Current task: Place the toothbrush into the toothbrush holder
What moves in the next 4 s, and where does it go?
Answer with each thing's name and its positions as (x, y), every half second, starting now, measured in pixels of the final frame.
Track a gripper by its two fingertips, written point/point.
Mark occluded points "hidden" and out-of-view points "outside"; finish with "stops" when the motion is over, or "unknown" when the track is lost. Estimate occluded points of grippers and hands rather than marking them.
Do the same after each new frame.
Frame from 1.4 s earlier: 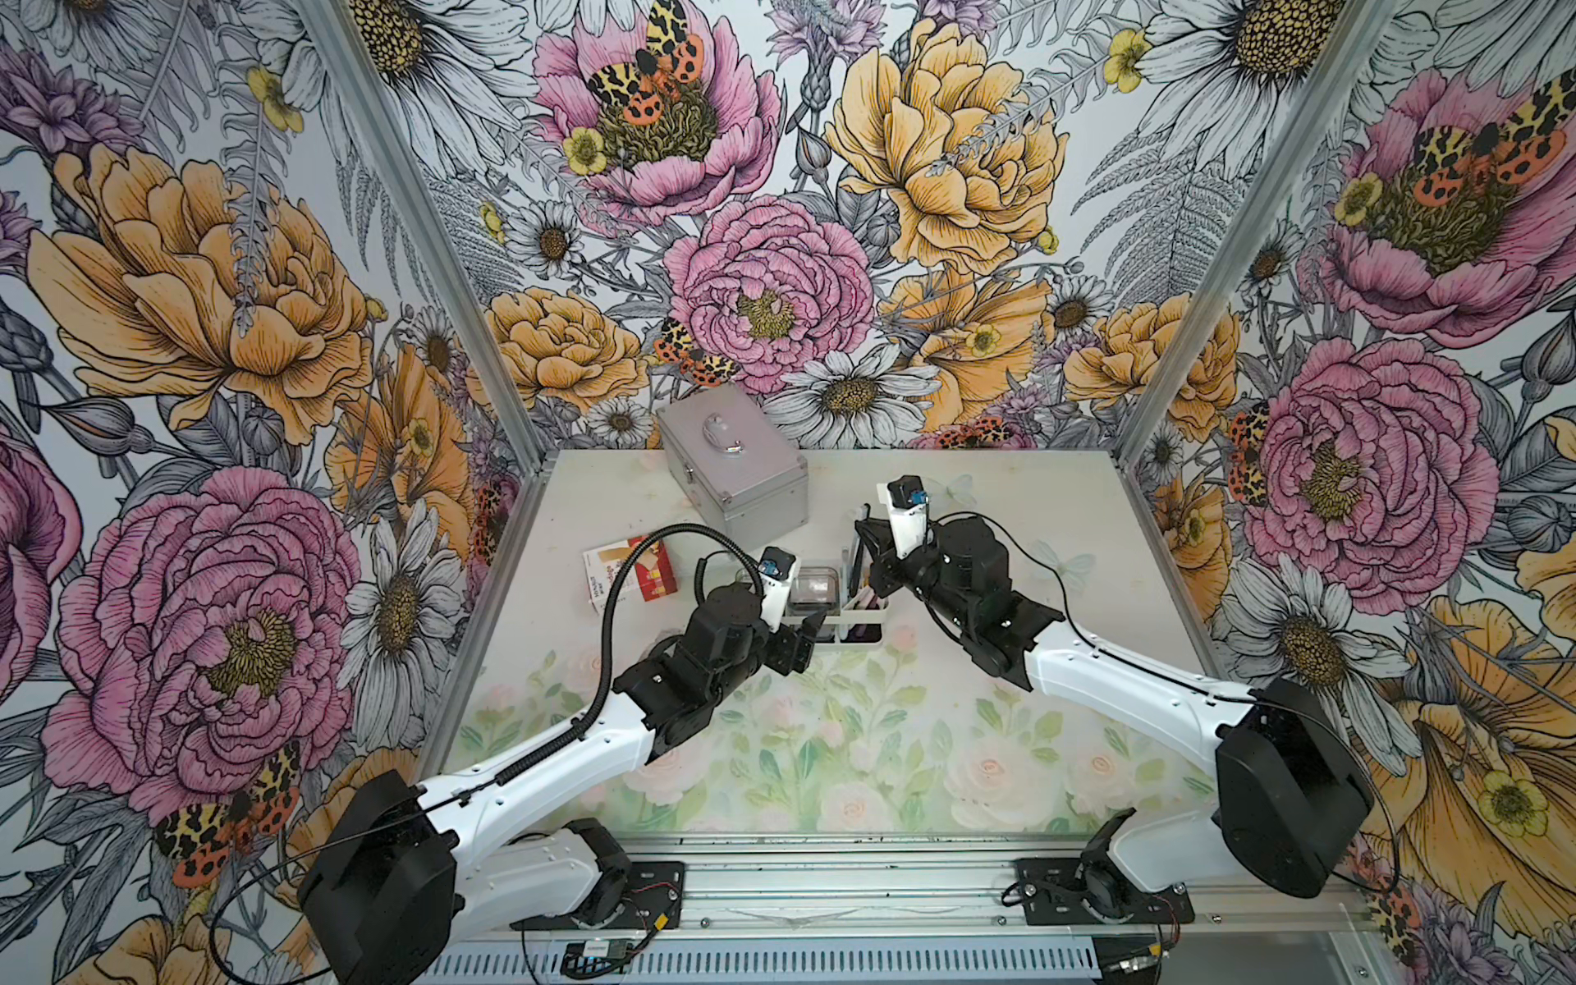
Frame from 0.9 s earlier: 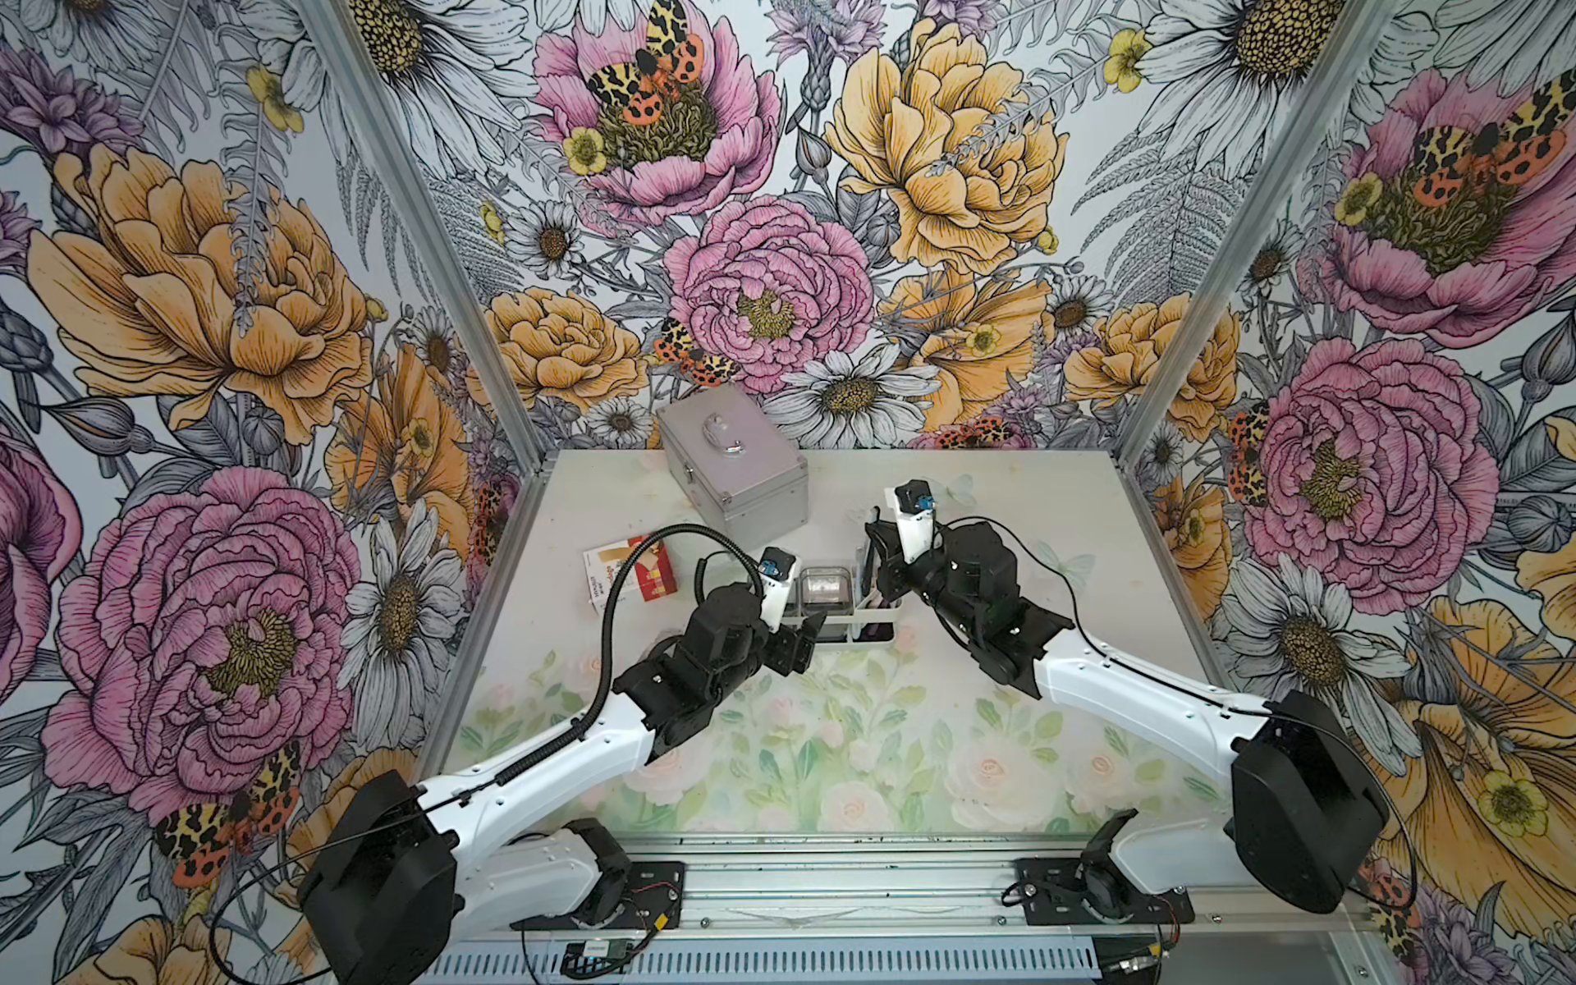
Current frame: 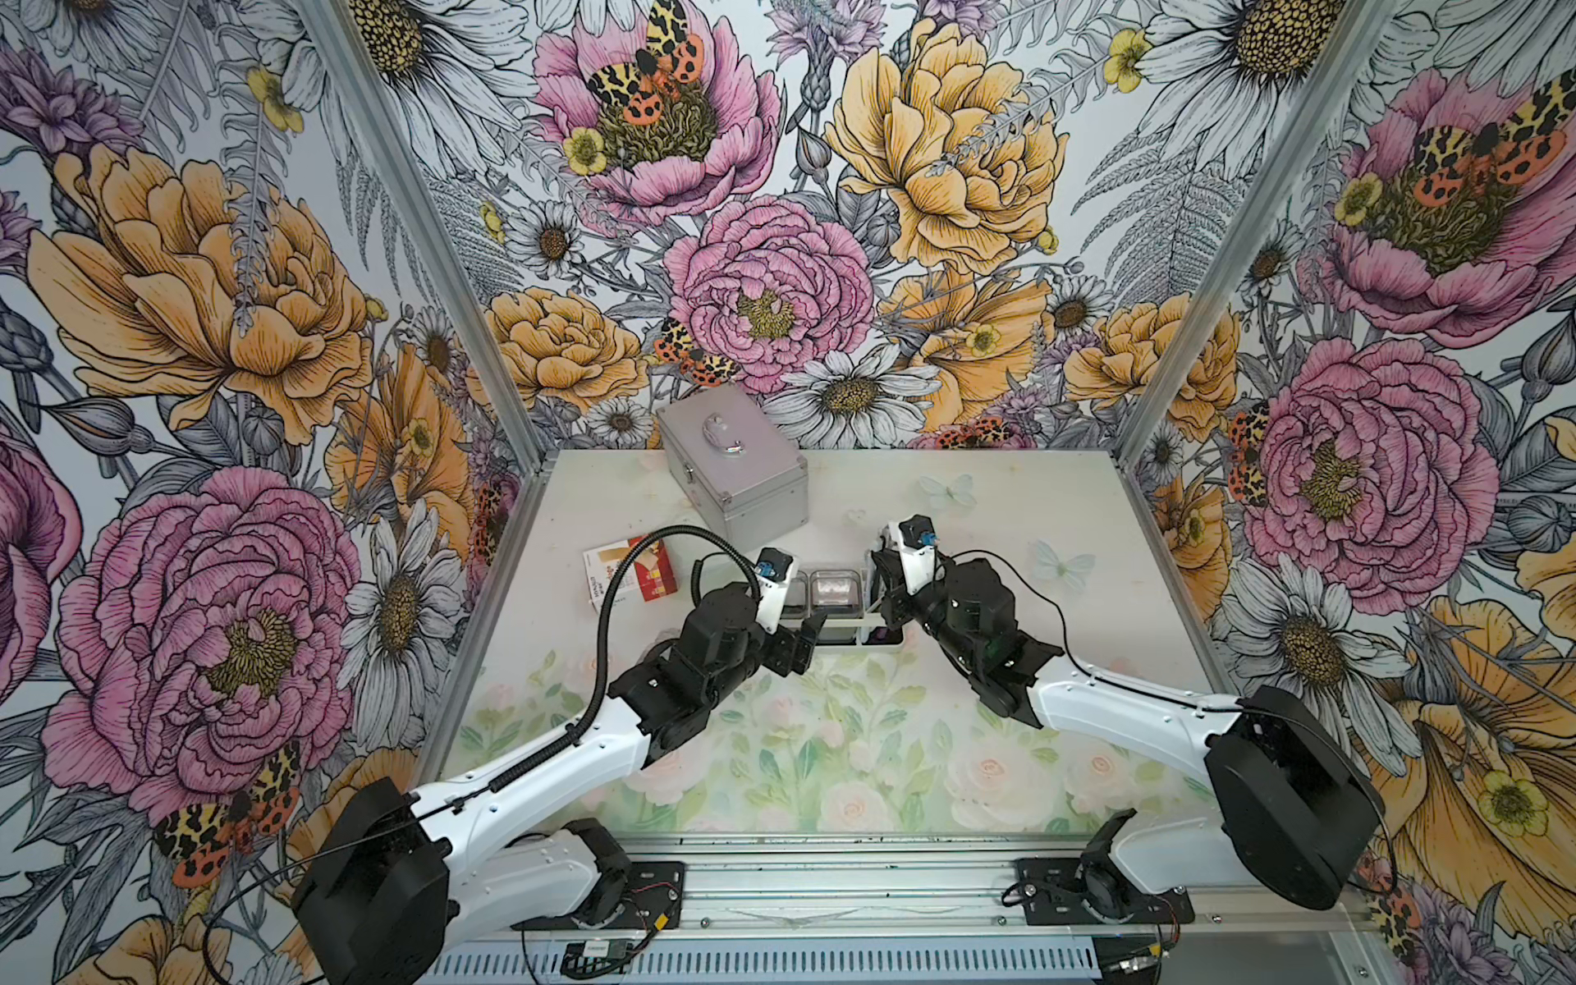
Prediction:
robot's left gripper: (773, 587)/(823, 614) (772, 587)/(823, 614) (772, 587)/(823, 614) (771, 588)/(823, 615) (771, 588)/(823, 615) (770, 587)/(827, 618) (733, 571)/(796, 596) (582, 587)/(647, 579) (576, 581)/(638, 569)
robot's right gripper: (876, 552)/(878, 551) (879, 555)/(882, 554) (878, 558)/(883, 556) (875, 564)/(893, 556) (876, 562)/(899, 553) (885, 553)/(920, 541) (965, 545)/(1026, 540) (1039, 594)/(1109, 609) (1111, 582)/(1170, 610)

